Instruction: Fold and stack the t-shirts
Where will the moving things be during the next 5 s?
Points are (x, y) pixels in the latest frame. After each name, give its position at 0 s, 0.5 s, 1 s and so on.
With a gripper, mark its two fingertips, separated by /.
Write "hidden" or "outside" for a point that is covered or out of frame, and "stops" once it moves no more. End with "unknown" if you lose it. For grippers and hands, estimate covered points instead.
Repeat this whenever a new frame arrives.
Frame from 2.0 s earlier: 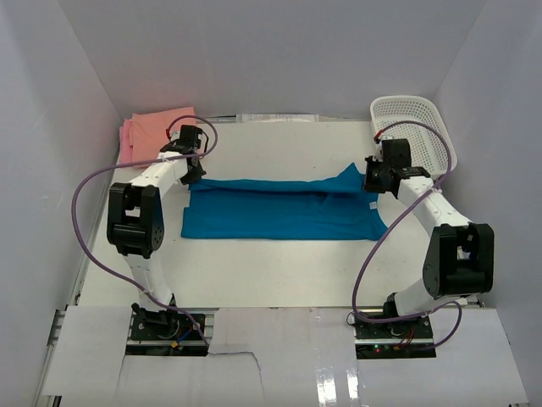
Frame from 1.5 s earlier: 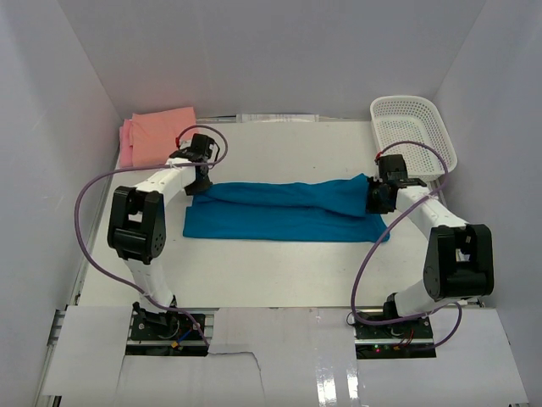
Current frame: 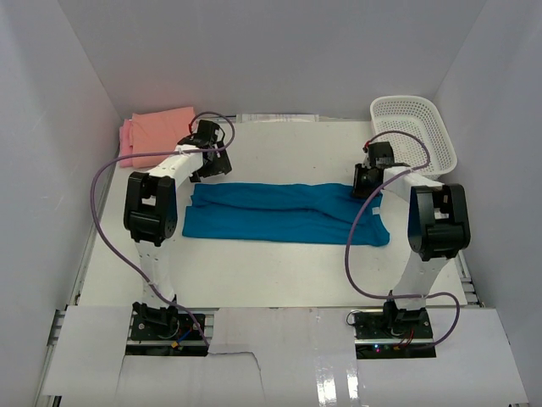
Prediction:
teal t-shirt: (285, 213) (287, 220) (287, 220) (287, 219) (282, 222) (274, 224) (273, 213) stops
robot's left gripper: (201, 180)/(224, 173) (200, 175)/(224, 168) (209, 183)/(220, 180) (216, 189)/(216, 189) (207, 195)/(207, 195) (192, 213)/(192, 213) (193, 195)/(193, 195) (192, 194)/(192, 194) (193, 162)/(212, 156) (236, 175)/(255, 172) (233, 178)/(253, 176)
robot's right gripper: (352, 196)/(357, 197) (355, 204)/(360, 205) (354, 204)/(359, 204) (354, 202)/(358, 203) (345, 201)/(349, 201) (338, 203)/(343, 203) (339, 190)/(343, 190) (348, 186)/(352, 187) (345, 172)/(351, 173) (316, 191)/(324, 191) (313, 195)/(314, 195)

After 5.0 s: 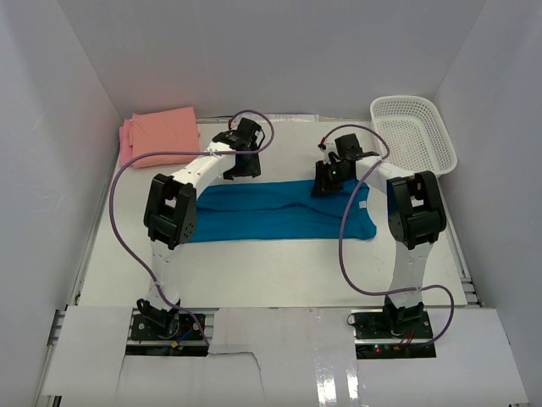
robot's left gripper: (234, 178)/(253, 176) (233, 180)/(252, 177) (233, 180)/(253, 177) (236, 180)/(255, 178) (288, 183)/(307, 182) (308, 207)/(324, 204) (309, 207)/(325, 204) (308, 204)/(325, 201) (308, 202)/(325, 199) (293, 188)/(311, 183) (214, 199)/(234, 195)
robot's right gripper: (312, 195)/(315, 195) (309, 194)/(309, 194) (305, 224)/(306, 224) (300, 218)/(310, 217) (320, 208)/(331, 207) (331, 210)/(341, 209) (337, 212)/(337, 212) (341, 227)/(342, 227) (343, 237)/(356, 237) (340, 220)/(341, 220) (334, 226)/(334, 226)

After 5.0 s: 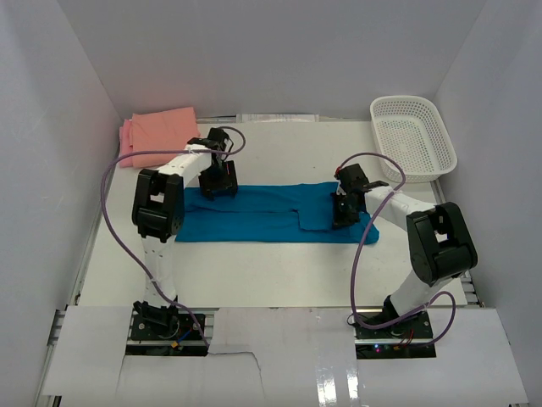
teal t-shirt: (276, 213) (273, 210) (271, 207) (284, 213) (301, 218) (298, 219) (298, 219) (298, 219) (297, 218) (292, 205) (285, 200)
robot's left gripper: (214, 199)/(234, 195) (208, 204)/(228, 202) (217, 226)/(239, 225) (253, 254)/(276, 257) (292, 281)/(315, 280) (260, 255)/(285, 251) (245, 180)/(269, 174) (272, 168)/(291, 164) (274, 162)/(292, 160) (270, 150)/(288, 148) (254, 134)/(274, 130)
robot's right gripper: (334, 226)/(334, 226) (330, 215)/(330, 215) (323, 171)/(323, 171) (308, 157)/(308, 157) (304, 155)/(304, 155) (304, 152)/(305, 152) (313, 129)/(315, 129) (320, 228)/(322, 228) (321, 252)/(322, 251) (317, 263)/(318, 263) (309, 257)/(310, 257)

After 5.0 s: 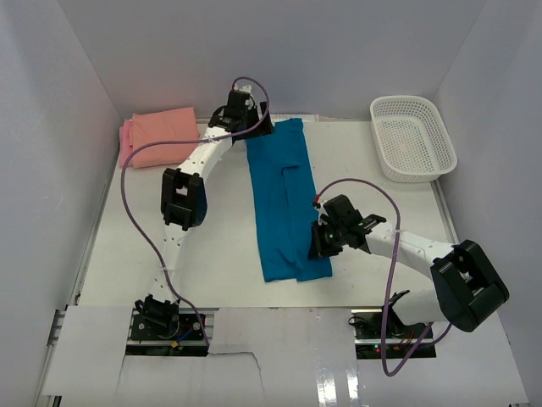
robot's left gripper: (254, 134)/(274, 129) (255, 131)/(276, 126) (272, 141)/(292, 138) (267, 151)/(287, 148) (263, 151)/(283, 149) (262, 151)/(282, 149) (261, 146)/(281, 144) (233, 154)/(258, 148) (240, 217)/(266, 213) (241, 241)/(266, 237) (249, 251)/(275, 247)
robot's right gripper: (309, 257)/(310, 257) (292, 261)/(301, 259) (291, 266)/(300, 264) (296, 266)/(296, 266) (293, 267)/(293, 267) (293, 282)/(294, 282) (295, 270)/(304, 271) (306, 259)/(313, 259) (301, 261)/(301, 261) (302, 272)/(302, 272) (303, 261)/(311, 260)

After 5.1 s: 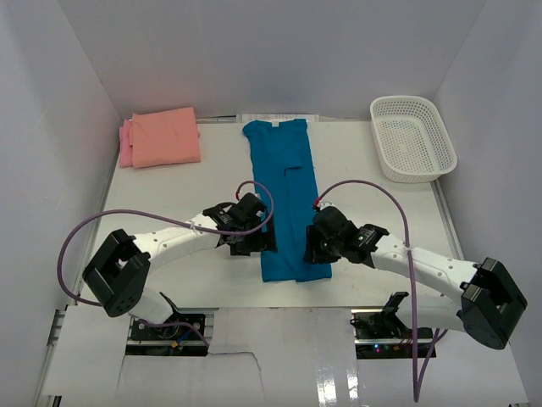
robot's left gripper: (251, 254)/(276, 250) (247, 276)/(272, 270) (257, 269)/(281, 263) (259, 270)/(283, 265) (262, 270)/(281, 266) (266, 272)/(274, 271) (266, 277)/(266, 277) (261, 278)/(261, 278) (254, 281)/(254, 281) (241, 276)/(241, 276) (248, 261)/(248, 261)
robot's right gripper: (305, 258)/(313, 258) (328, 268)/(339, 269) (321, 267)/(329, 268) (325, 270)/(333, 270) (327, 271)/(327, 271) (327, 271)/(327, 271) (326, 271)/(326, 271) (328, 272)/(328, 272) (317, 283)/(317, 283) (314, 280)/(314, 280) (309, 267)/(309, 267)

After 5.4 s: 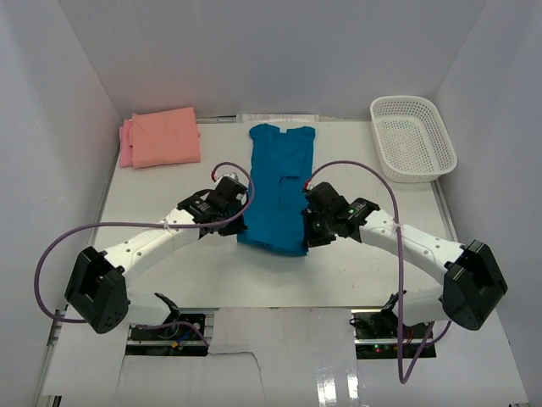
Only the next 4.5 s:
teal t-shirt: (278, 190) (278, 182) (279, 177) stops
robot's left gripper: (243, 230)/(243, 230) (254, 197)/(254, 197) (260, 165)/(260, 165) (254, 163)/(254, 163) (256, 160)/(256, 160) (242, 162)/(263, 156) (229, 173)/(252, 165) (224, 210)/(247, 202) (227, 211)/(249, 203) (237, 205)/(253, 199)
robot's right gripper: (305, 245)/(305, 245) (307, 205)/(307, 205) (302, 180)/(302, 180) (307, 172)/(307, 172) (307, 169)/(307, 169) (306, 167)/(314, 167) (313, 171)/(321, 171) (299, 210)/(309, 212) (294, 215)/(302, 217) (301, 221)/(301, 221)

